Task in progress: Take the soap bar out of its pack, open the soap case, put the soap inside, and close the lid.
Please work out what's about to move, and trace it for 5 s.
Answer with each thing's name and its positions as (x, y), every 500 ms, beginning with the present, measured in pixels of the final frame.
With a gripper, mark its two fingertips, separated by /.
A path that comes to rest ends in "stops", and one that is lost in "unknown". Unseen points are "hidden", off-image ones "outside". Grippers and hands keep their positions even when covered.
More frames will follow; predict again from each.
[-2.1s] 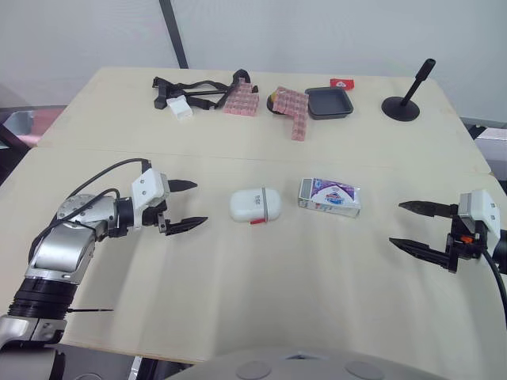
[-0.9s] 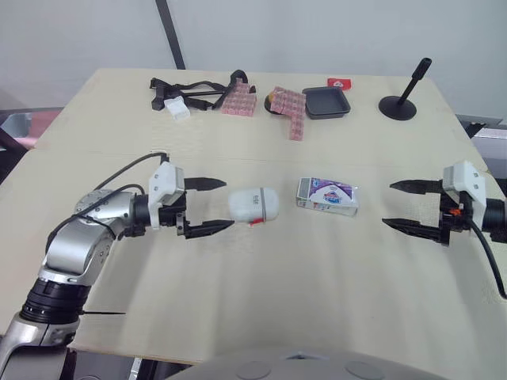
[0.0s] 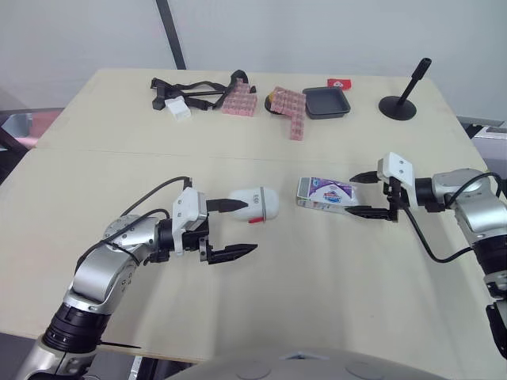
purple and white soap pack: (329, 196) (329, 196) (327, 194) (333, 197) (345, 201) (357, 208) (373, 212) (394, 212) (410, 177) (426, 169) (422, 173)
green soap bar: hidden hidden (317, 196) (322, 197) (331, 203) (337, 208) stops
right gripper: (349, 180)/(344, 209) (343, 181)/(338, 211) (344, 185)/(337, 207) (352, 188)/(344, 208) (364, 191)/(358, 214) (377, 195)/(372, 220) (394, 199)/(389, 225) (417, 200)/(410, 227) (433, 184)/(415, 196) (433, 170)/(415, 184) (429, 173)/(411, 186)

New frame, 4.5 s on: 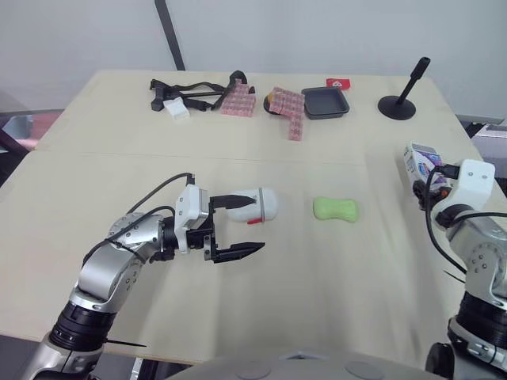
purple and white soap pack: (426, 169) (422, 173) (418, 178) stops
left gripper: (257, 201)/(265, 244) (257, 202)/(266, 245) (257, 203)/(266, 247) (253, 199)/(261, 242) (242, 189)/(248, 227) (237, 184)/(240, 218) (242, 187)/(243, 221) (247, 188)/(247, 222) (250, 187)/(249, 221) stops
right gripper: (433, 170)/(415, 184) (429, 173)/(411, 186) (426, 176)/(407, 189) (415, 185)/(398, 203) (393, 203)/(382, 235) (378, 215)/(370, 253) (377, 214)/(368, 252) (376, 213)/(367, 250) (374, 212)/(365, 249) (370, 214)/(362, 252) (365, 215)/(359, 256)

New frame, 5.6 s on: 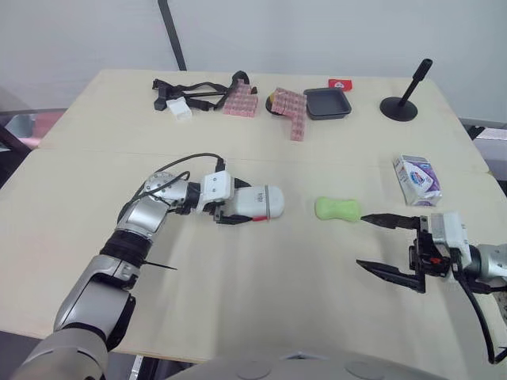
white soap case body: (251, 203) (267, 206) (282, 209) (283, 208) (286, 210) (289, 213) stops
white soap case lid: (276, 202) (295, 205) (314, 208) (316, 208) (319, 210) (323, 214) stops
left gripper: (253, 187)/(253, 218) (269, 187)/(269, 223) (285, 187)/(286, 227) (287, 185)/(287, 227) (289, 187)/(289, 229) (293, 189)/(292, 233) stops
right gripper: (360, 218)/(356, 260) (332, 217)/(336, 234) (303, 216)/(315, 207) (300, 212)/(313, 205) (300, 212)/(313, 206) (304, 213)/(317, 207) (307, 213)/(319, 208) (307, 214)/(319, 207) (311, 216)/(323, 208) (314, 213)/(324, 208) (317, 214)/(326, 210)

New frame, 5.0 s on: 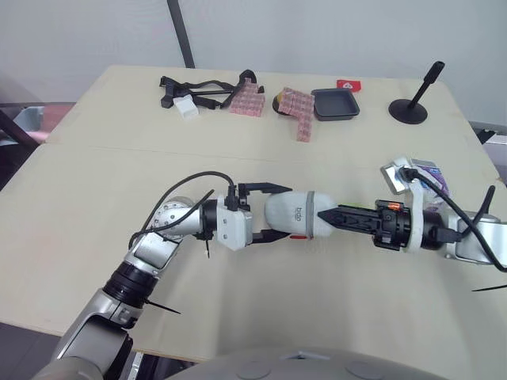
white soap case body: (289, 214) (286, 215) (283, 215) (281, 215) (280, 215) (280, 215) (275, 215) (266, 212) (269, 203) (277, 205) (279, 206)
white soap case lid: (324, 215) (336, 221) (375, 213) (396, 208) (390, 209) (385, 210) (380, 209) (376, 207) stops
grey ribbed soap tray: hidden (295, 215) (291, 215) (288, 215) (287, 215) (286, 215) (281, 215) (272, 212) (274, 204) (281, 207) (283, 209)
left gripper: (292, 189)/(291, 234) (288, 191)/(287, 234) (285, 191)/(284, 233) (282, 192)/(282, 233) (282, 192)/(281, 233) (281, 193)/(280, 233) (275, 195)/(275, 234) (266, 193)/(267, 229) (269, 187)/(268, 220) (275, 188)/(273, 221) (278, 190)/(274, 221)
right gripper: (317, 214)/(326, 210) (328, 219)/(337, 216) (364, 211)/(372, 211) (382, 202)/(392, 202) (374, 189)/(389, 189) (365, 177)/(386, 176) (349, 192)/(360, 204) (339, 218)/(333, 260) (339, 224)/(332, 265) (343, 225)/(333, 262) (344, 224)/(333, 260)

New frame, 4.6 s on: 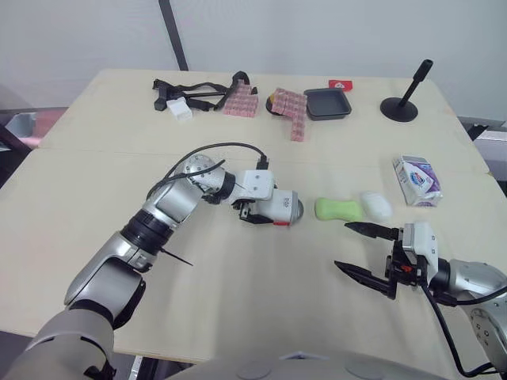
white soap case body: (278, 206) (279, 207) (278, 206) (278, 205) (273, 201) (257, 198) (244, 201) (240, 202) (239, 201) stops
left gripper: (276, 188)/(274, 221) (278, 190)/(274, 221) (278, 189)/(274, 220) (277, 189)/(274, 219) (273, 186)/(269, 215) (257, 182)/(253, 211) (245, 184)/(241, 215) (242, 185)/(238, 218) (242, 184)/(238, 217) (242, 183)/(238, 217) (236, 198)/(236, 234)

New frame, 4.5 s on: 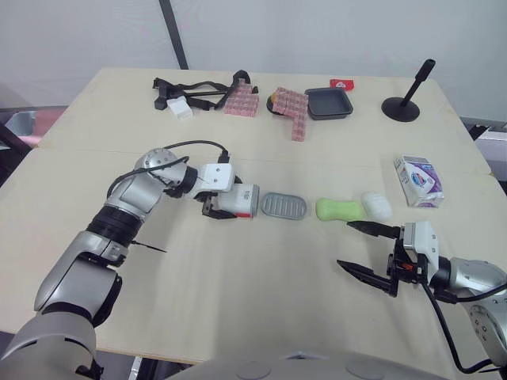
green soap bar: (338, 210) (338, 210) (338, 210) (338, 210) (338, 210) (338, 210) (338, 210) (338, 210) (336, 209) (331, 206) (324, 203)
left gripper: (242, 183)/(238, 217) (236, 198)/(236, 234) (229, 212)/(234, 251) (224, 225)/(232, 266) (225, 228)/(233, 269) (229, 224)/(239, 264) (233, 218)/(246, 257) (236, 223)/(248, 265) (234, 227)/(244, 270) (228, 222)/(239, 262) (223, 215)/(236, 253)
right gripper: (346, 223)/(337, 260) (352, 222)/(341, 258) (358, 220)/(346, 255) (365, 215)/(354, 249) (362, 196)/(357, 233) (337, 192)/(334, 226) (328, 193)/(324, 224) (328, 193)/(324, 224) (328, 193)/(324, 222) (325, 192)/(321, 216) (320, 191)/(315, 211)

